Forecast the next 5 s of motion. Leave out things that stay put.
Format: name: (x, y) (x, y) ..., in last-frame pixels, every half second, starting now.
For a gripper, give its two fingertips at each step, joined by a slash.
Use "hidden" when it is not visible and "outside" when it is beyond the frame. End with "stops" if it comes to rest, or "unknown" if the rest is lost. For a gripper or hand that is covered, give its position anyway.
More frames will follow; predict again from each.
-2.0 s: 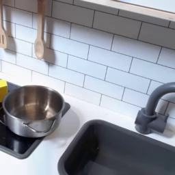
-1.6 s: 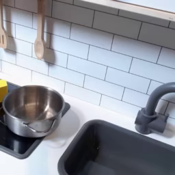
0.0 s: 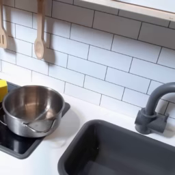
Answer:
green block: hidden hidden hidden hidden hidden hidden hidden hidden hidden (11, 78) (14, 87)
gripper: outside outside outside outside outside outside outside outside outside/(5, 87) (11, 78)/(21, 81) (15, 88)/(24, 92)

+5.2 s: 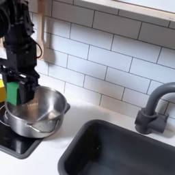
green block: (16, 92) (22, 96) (24, 104) (26, 112) (27, 113) stops
gripper: (17, 92)/(26, 96) (25, 96)/(34, 101) (27, 97)/(36, 102) (24, 95)/(40, 105) (16, 92)/(33, 101) outside/(17, 97) outside/(1, 93) outside outside outside outside/(8, 90)

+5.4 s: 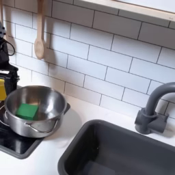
yellow block: (1, 89) (2, 88) (1, 88) (1, 89) (1, 89) (1, 89) (1, 89) hidden hidden (14, 78) (26, 83)
gripper: outside/(10, 90) outside/(11, 88) outside/(9, 92) outside/(8, 94) outside/(9, 95) outside/(8, 95) outside/(6, 95) outside/(0, 87) outside/(6, 81) (10, 78)/(25, 82) (20, 85)/(35, 90)

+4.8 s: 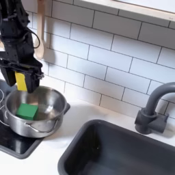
steel pot: (35, 111) (35, 111) (35, 111) (35, 111) (35, 111) (35, 111) (35, 111) (35, 111) (35, 111) (33, 112) (29, 116)
green block: (27, 113) (27, 113) (27, 113) (25, 113) (25, 113) (25, 113) (25, 113) (26, 113) (25, 113) (24, 113) (21, 117)
yellow block: (24, 80) (31, 87) (37, 90) (45, 114) (46, 113) (46, 113) (46, 113) (46, 114) (46, 114) (44, 114) (39, 120)
gripper: (17, 82)/(32, 86) (25, 89)/(39, 94) (31, 91)/(45, 97) (29, 91)/(48, 98) (23, 90)/(42, 97) (4, 90)/(23, 96) outside/(17, 108) outside/(16, 109) outside/(14, 110) outside/(10, 110) outside/(4, 108)

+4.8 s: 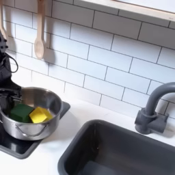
steel pot: (30, 113) (27, 121) (19, 117) (16, 115) (13, 112) (9, 109) stops
green block: (21, 115) (21, 120) (13, 116) (10, 114) (7, 112) (3, 110) stops
yellow block: (41, 116) (36, 126) (27, 123) (23, 120) (20, 117) (17, 114) stops
gripper: outside/(6, 109) (1, 108)/(2, 108) outside outside outside outside outside outside outside outside outside

